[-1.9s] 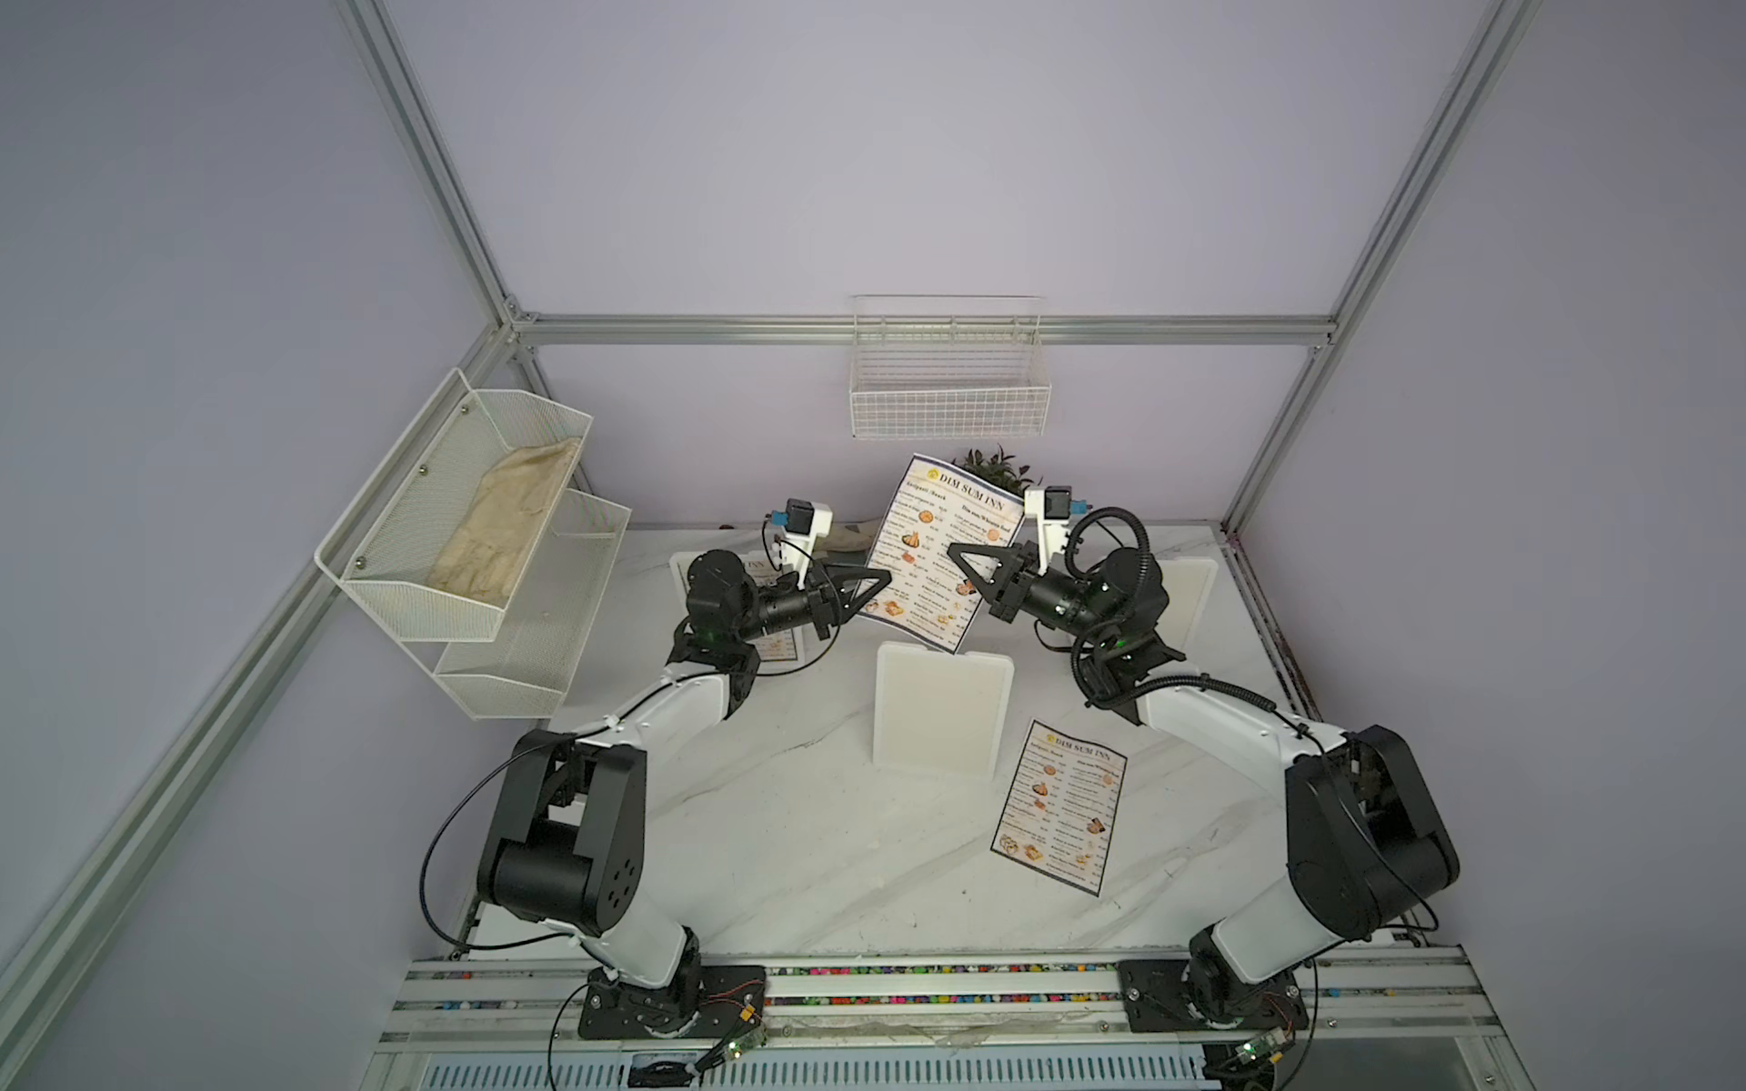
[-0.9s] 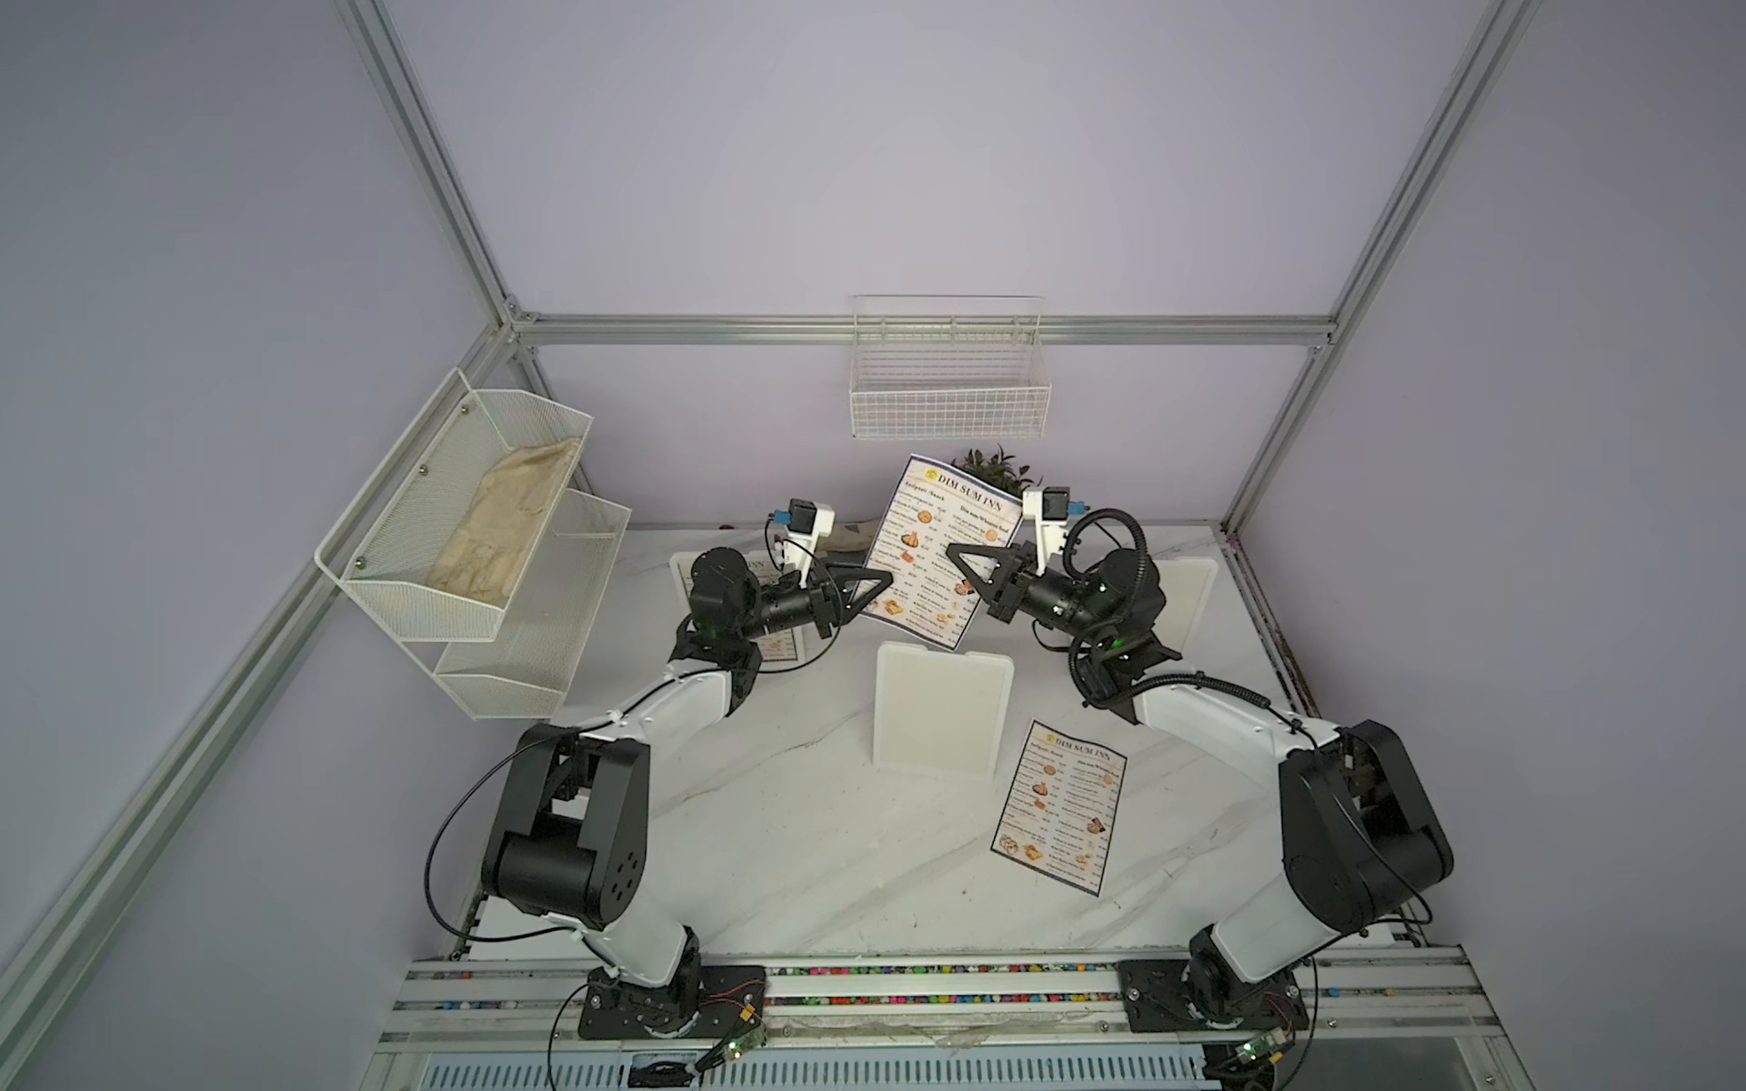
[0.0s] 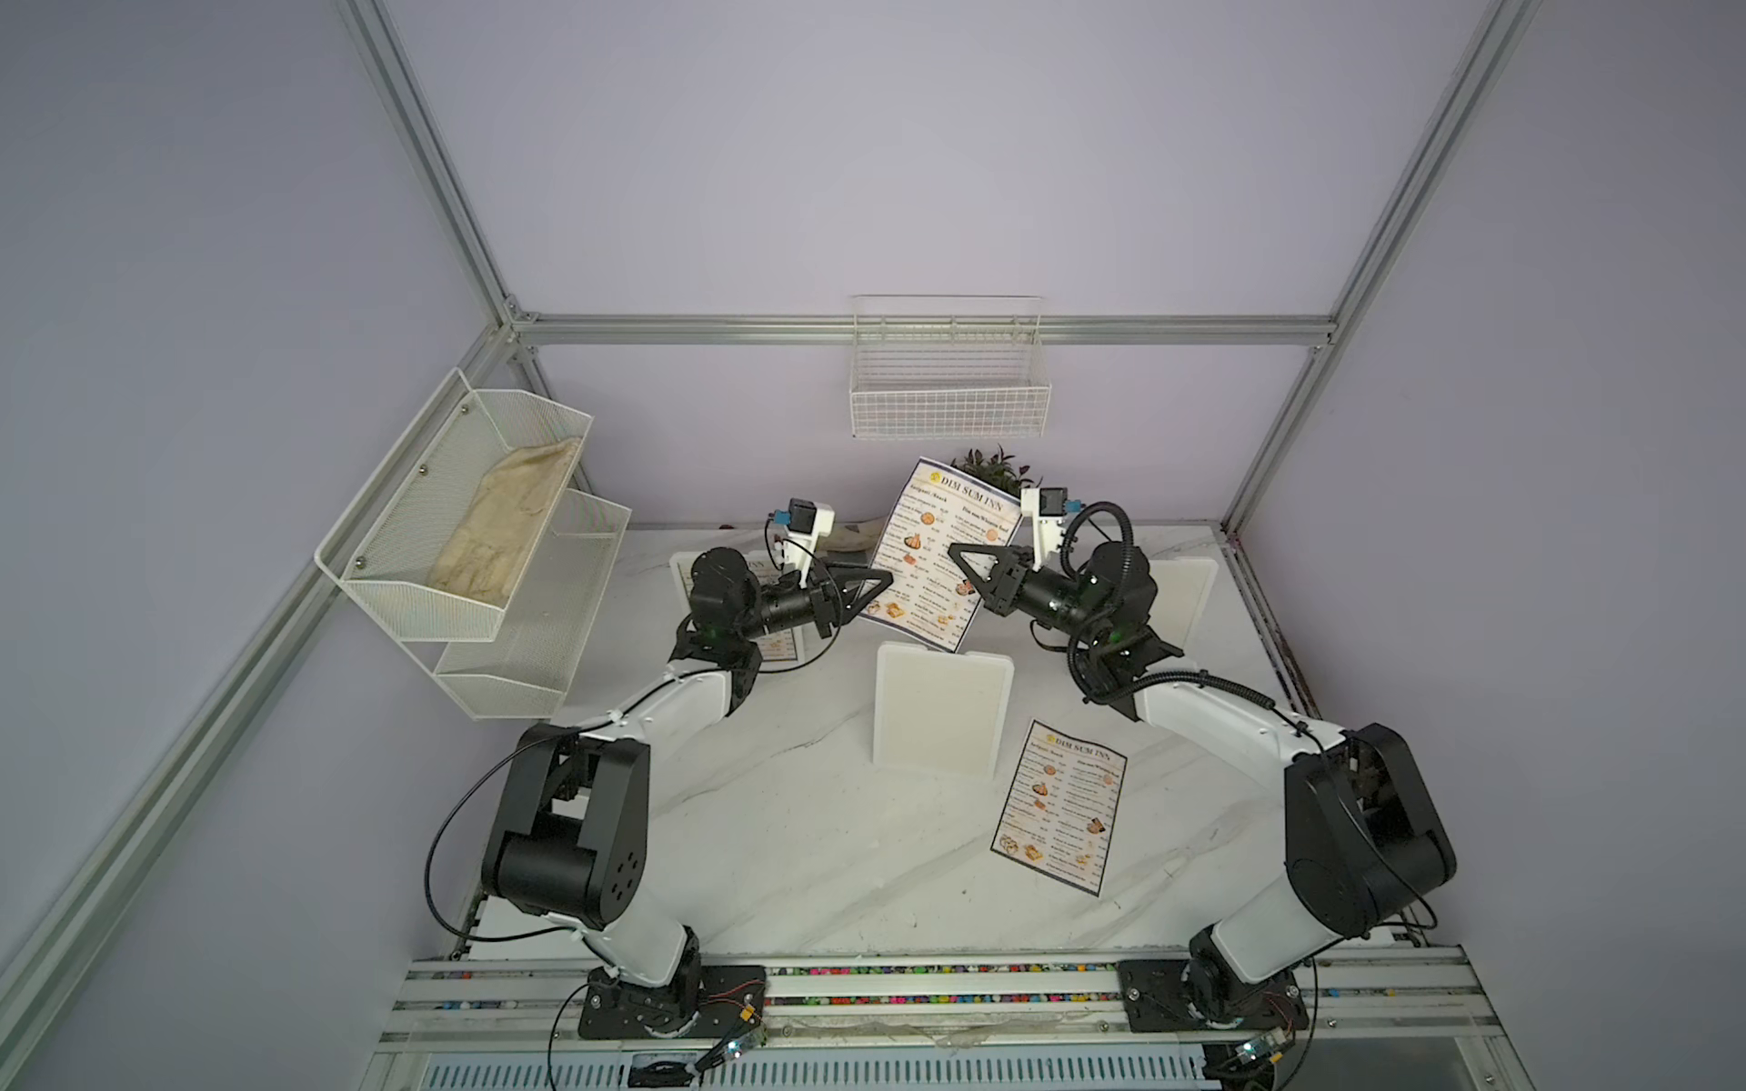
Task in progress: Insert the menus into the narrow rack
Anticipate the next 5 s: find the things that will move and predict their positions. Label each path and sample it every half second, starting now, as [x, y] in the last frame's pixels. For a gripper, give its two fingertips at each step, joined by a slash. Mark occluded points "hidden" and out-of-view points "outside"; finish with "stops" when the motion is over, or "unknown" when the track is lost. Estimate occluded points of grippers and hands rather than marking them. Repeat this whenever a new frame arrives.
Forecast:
printed dim sum menu: [941, 554] [944, 551] [946, 555] [952, 559] [949, 576] stops
robot's left gripper: [888, 572]/[892, 578] [888, 572]/[892, 577] [888, 571]/[892, 577] [895, 573]/[900, 579] [897, 576]/[902, 582] [877, 575]/[892, 590] [821, 649]/[849, 668] [757, 691]/[800, 702] [733, 700]/[783, 705] stops
robot's right gripper: [950, 549]/[951, 549] [953, 545]/[953, 545] [955, 550]/[956, 550] [964, 558]/[965, 558] [965, 578]/[966, 578] stops

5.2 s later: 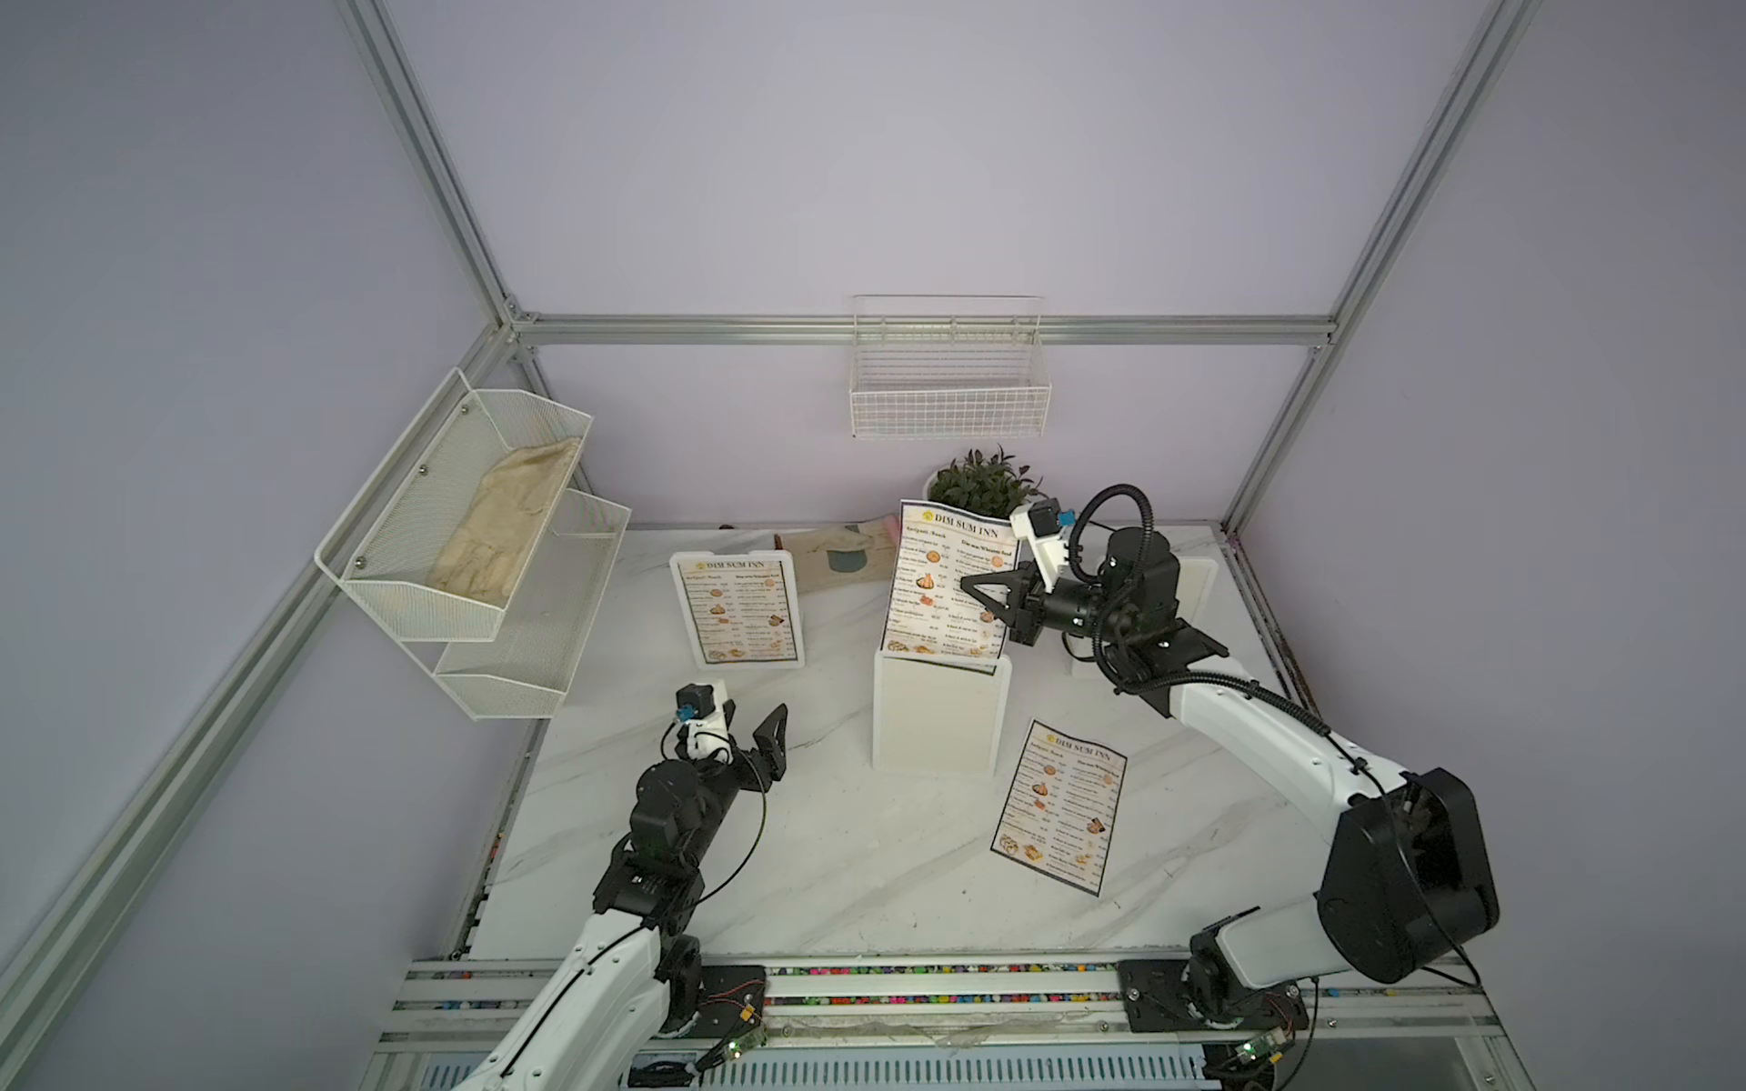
printed dim sum menu: [952, 584] [955, 584] [955, 606] [956, 617] [958, 616] [958, 623] [958, 629] [961, 639] [963, 642] [962, 651] [958, 665]
robot's right gripper: [962, 584]/[962, 583] [966, 582]/[967, 581] [964, 598]/[965, 597] [964, 608]/[966, 605] [970, 593]/[972, 592] [971, 612]/[972, 611] [974, 598]/[979, 592] [982, 608]/[983, 607] [986, 604]/[991, 597] [988, 596]/[989, 595] [986, 612]/[990, 608]

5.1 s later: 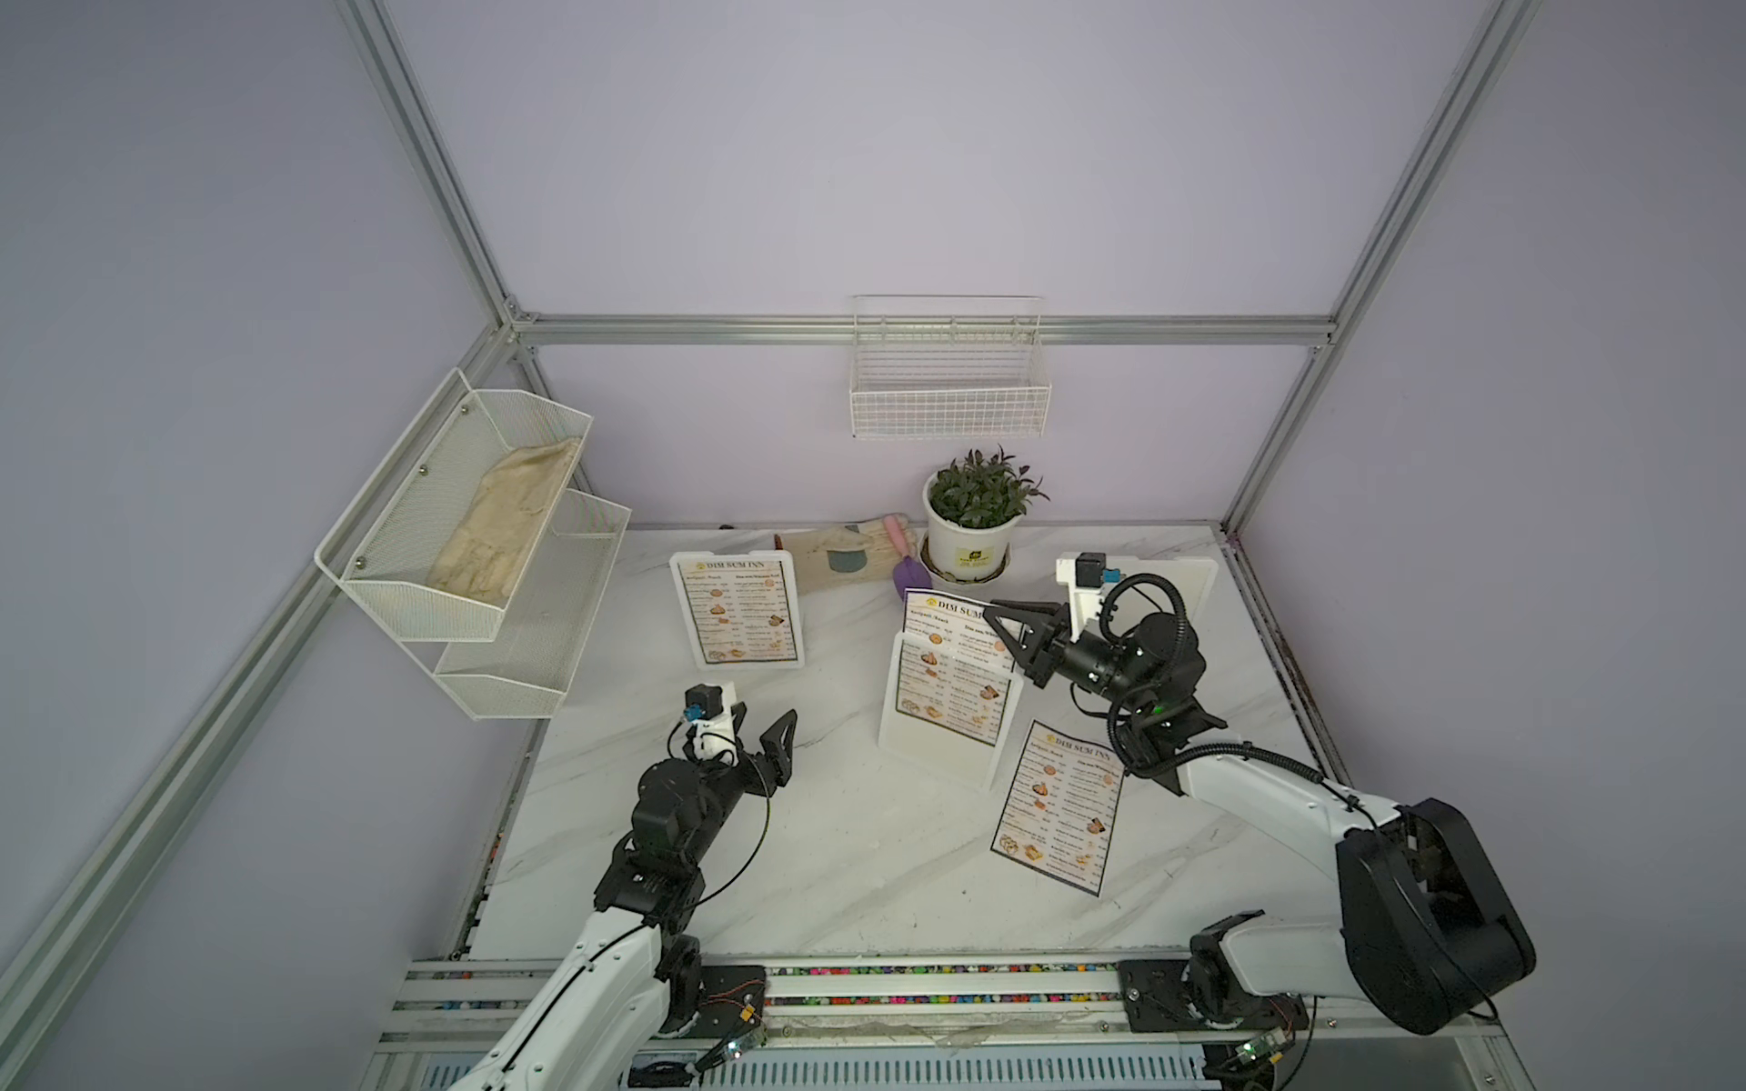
robot's right gripper: [986, 611]/[991, 605] [993, 603]/[994, 603] [999, 620]/[1000, 619] [1004, 611]/[1005, 610] [998, 624]/[999, 623] [1013, 617]/[1029, 605] [997, 631]/[999, 629] [989, 647]/[990, 647] [998, 635]/[1008, 628] [994, 573]/[1010, 570] [954, 603]/[974, 598]

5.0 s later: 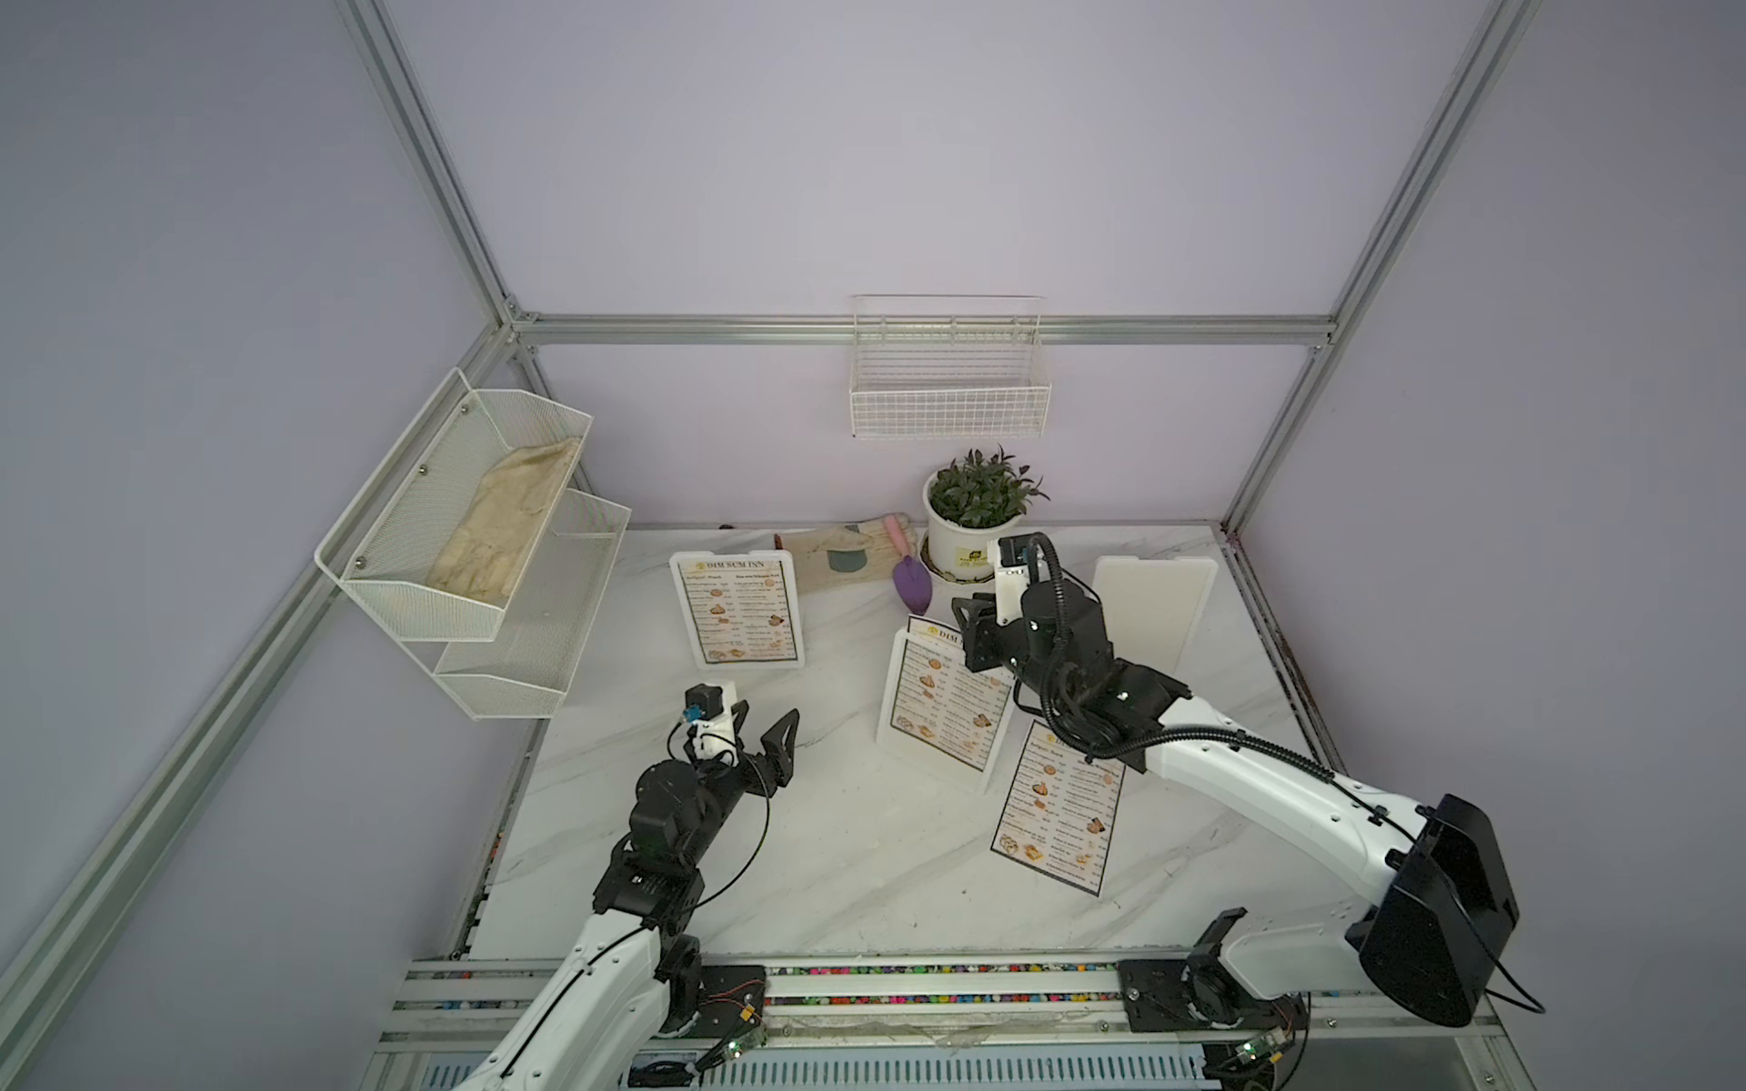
printed dim sum menu: [952, 693] [948, 701] [944, 709] [944, 709] [944, 709] [944, 709] [938, 705] [929, 687] [918, 659] [907, 622] [898, 606]
white menu holder: [949, 704] [948, 705] [947, 706] [947, 706] [947, 706] [947, 706] [941, 702] [930, 685] [918, 659] [907, 622] [898, 606]
robot's left gripper: [748, 704]/[796, 714] [748, 704]/[796, 714] [748, 704]/[796, 714] [748, 704]/[796, 714] [748, 704]/[797, 714] [781, 713]/[824, 733] [828, 749]/[865, 770] [836, 718]/[873, 734] [845, 678]/[881, 689] [835, 651]/[871, 657] [838, 639]/[873, 644]
robot's right gripper: [954, 603]/[974, 598] [941, 621]/[961, 616] [931, 631]/[951, 626] [902, 622]/[923, 616] [917, 620]/[949, 610] [988, 681]/[1040, 669] [956, 732]/[1004, 718] [937, 723]/[983, 711] [932, 695]/[975, 689] [921, 664]/[961, 664] [915, 647]/[954, 647]

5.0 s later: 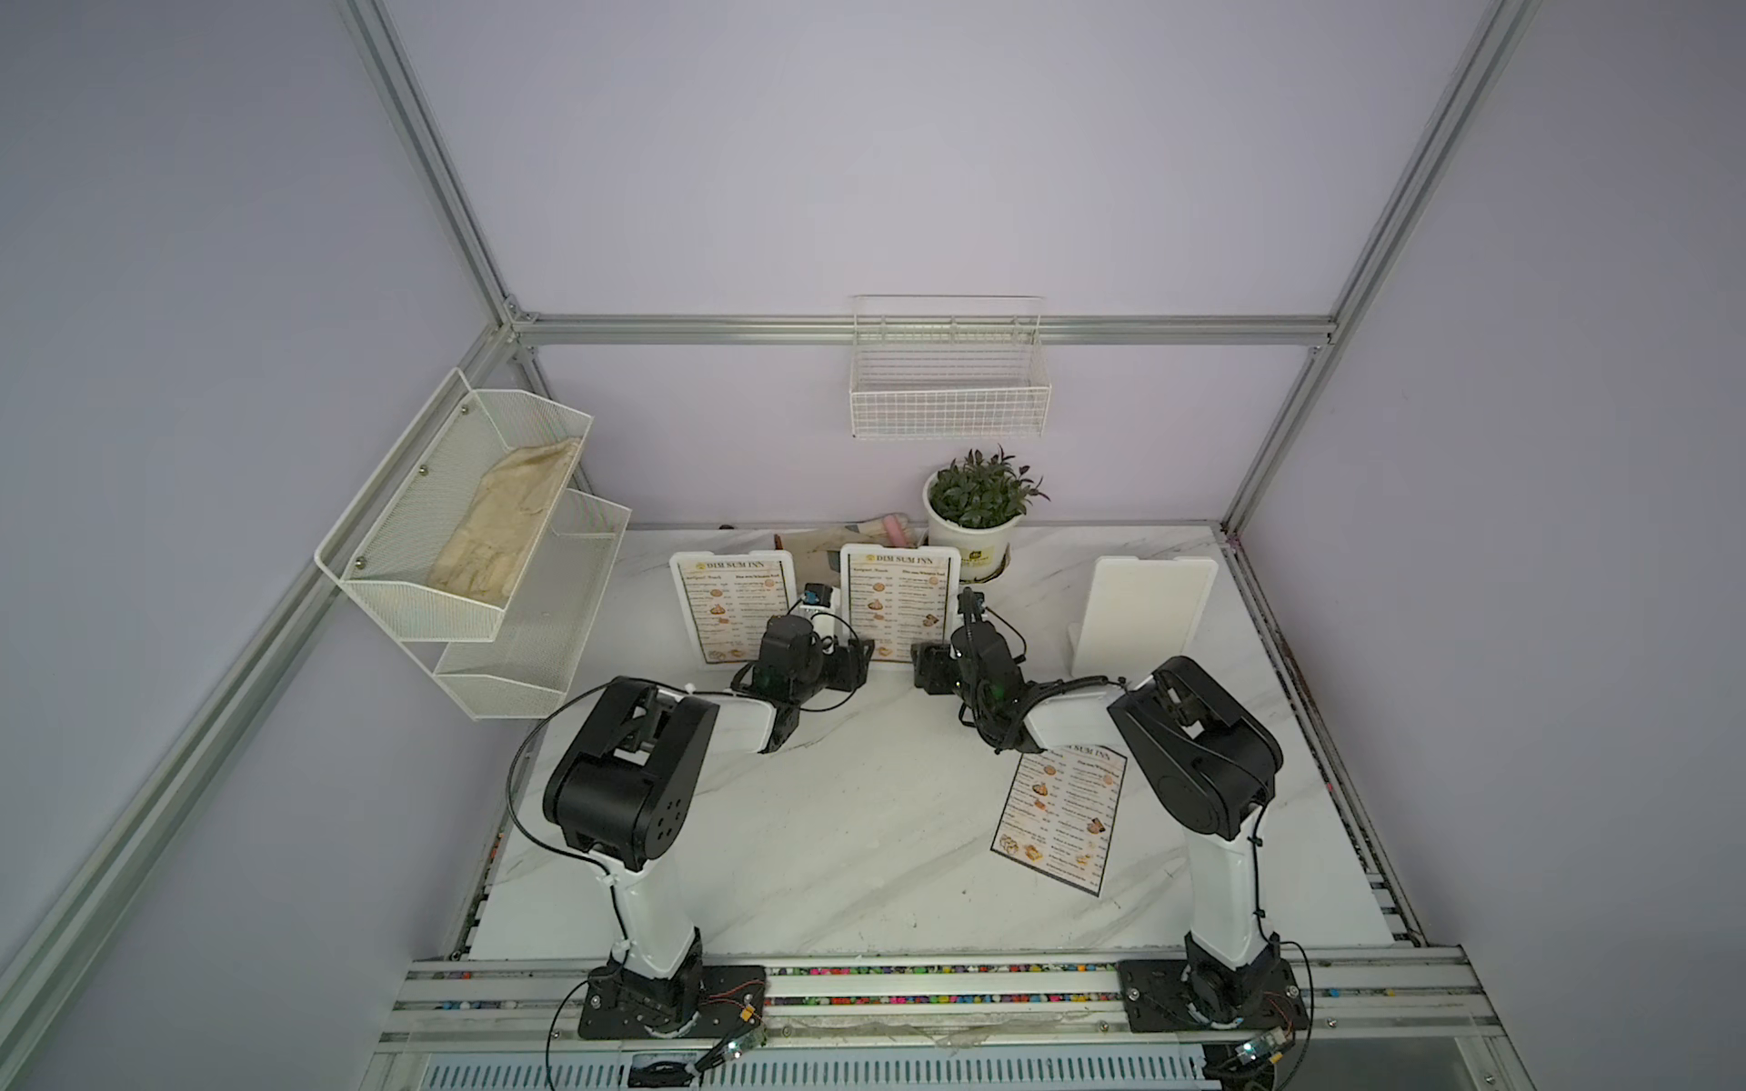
white menu holder: [1143, 619] [1143, 619] [1143, 619] [1143, 619] [1140, 617] [1123, 610] [1110, 608] [1110, 608] [1110, 608] [1094, 612] [1076, 620]
robot's left gripper: [838, 639]/[873, 644] [789, 621]/[836, 632] [706, 704]/[768, 701] [704, 707]/[766, 703] [755, 701]/[808, 711] [864, 643]/[905, 666] [897, 628]/[936, 653] [923, 610]/[960, 633] [991, 607]/[1023, 629] [1029, 601]/[1062, 619] [1046, 614]/[1057, 621]
robot's right gripper: [916, 647]/[955, 647] [1012, 592]/[1067, 596] [1172, 583]/[1226, 620] [1232, 611]/[1250, 635] [1210, 603]/[1219, 622] [1177, 608]/[1183, 625] [1160, 620]/[1166, 636] [1168, 598]/[1175, 614] [1161, 566]/[1166, 583] [1118, 582]/[1124, 597] [1115, 601]/[1120, 615]

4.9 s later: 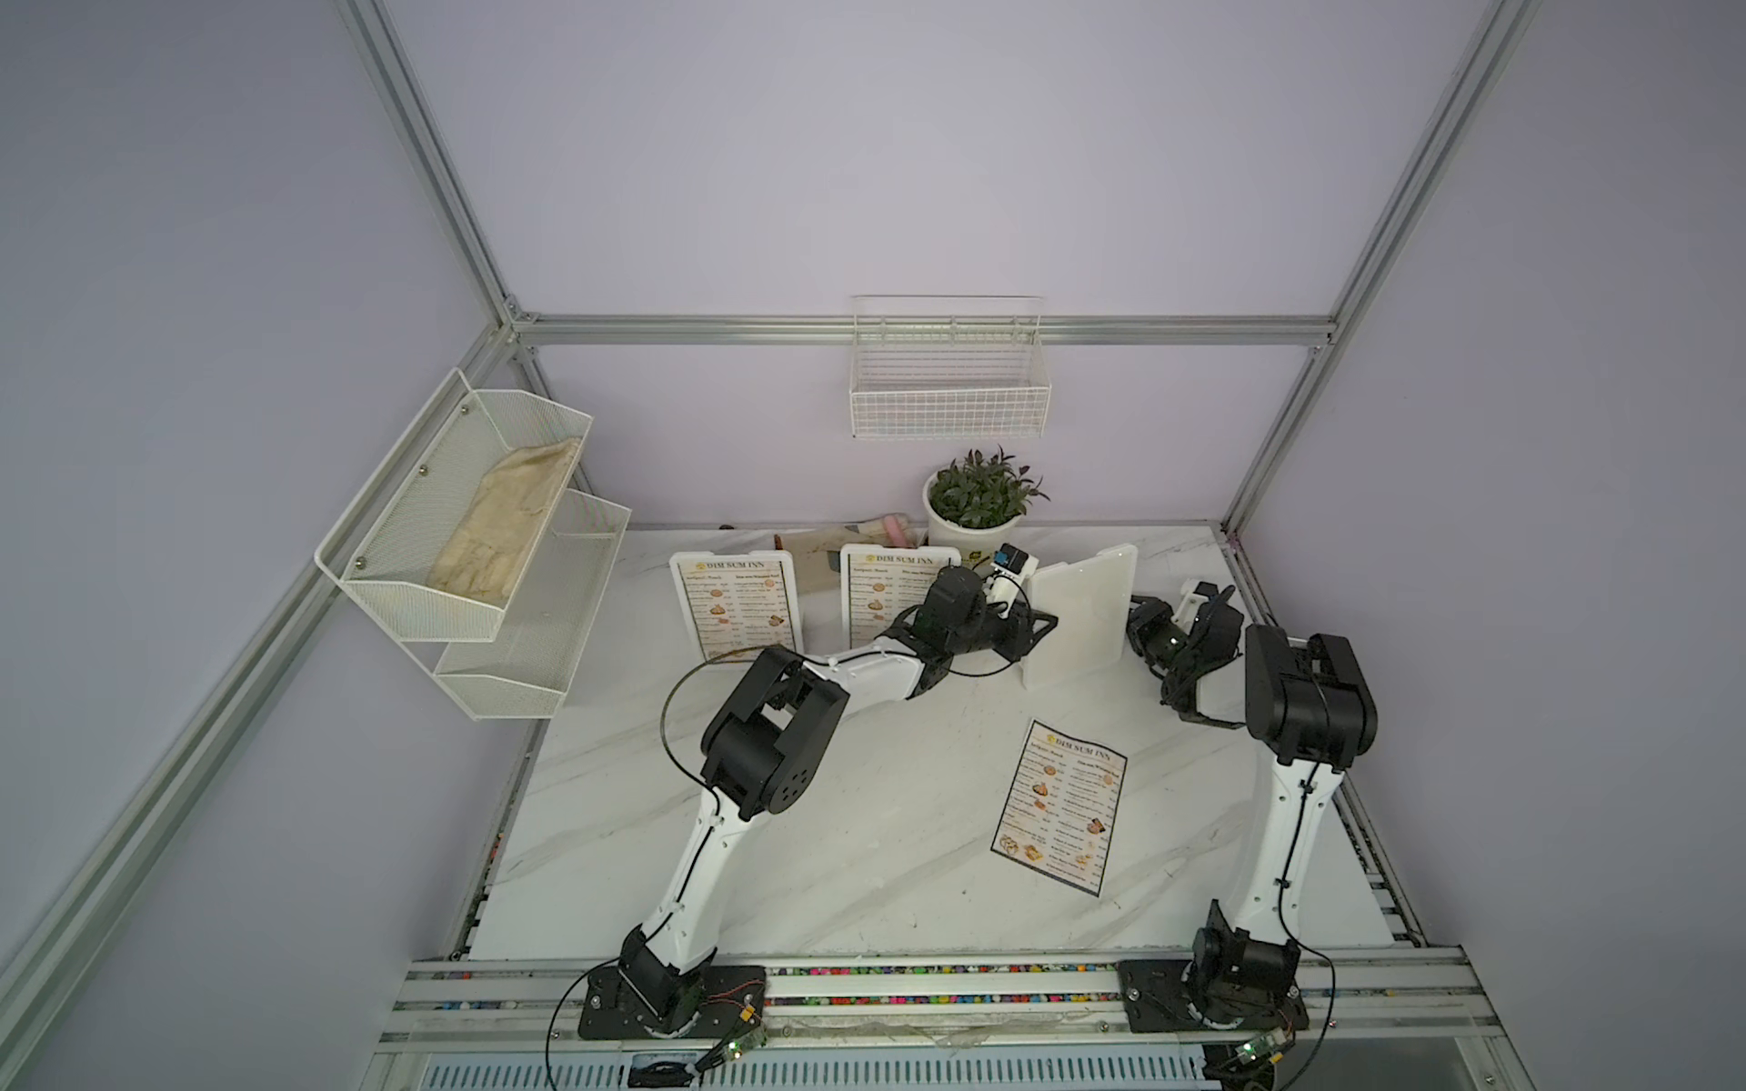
white menu holder: [1078, 616] [1068, 633] [1059, 633] [1056, 630] [1029, 641] [984, 674] [956, 689] [949, 690] [930, 692] [915, 691] [911, 687]
robot's left gripper: [1044, 610]/[1058, 619] [1019, 651]/[1027, 660] [997, 644]/[1021, 668] [1017, 638]/[1037, 655] [1012, 642]/[1017, 646] [962, 689]/[966, 694] [891, 709]/[910, 725] [841, 700]/[877, 717] [861, 712]/[893, 733] [835, 707]/[872, 720] [791, 694]/[853, 698]
robot's right gripper: [1115, 596]/[1120, 610] [1114, 616]/[1120, 629] [1097, 604]/[1106, 616] [1095, 614]/[1103, 626] [1093, 616]/[1102, 628] [1064, 617]/[1074, 627] [1012, 632]/[1026, 638] [1009, 638]/[1027, 642] [976, 657]/[993, 660] [973, 680]/[992, 681] [1023, 670]/[1056, 686]

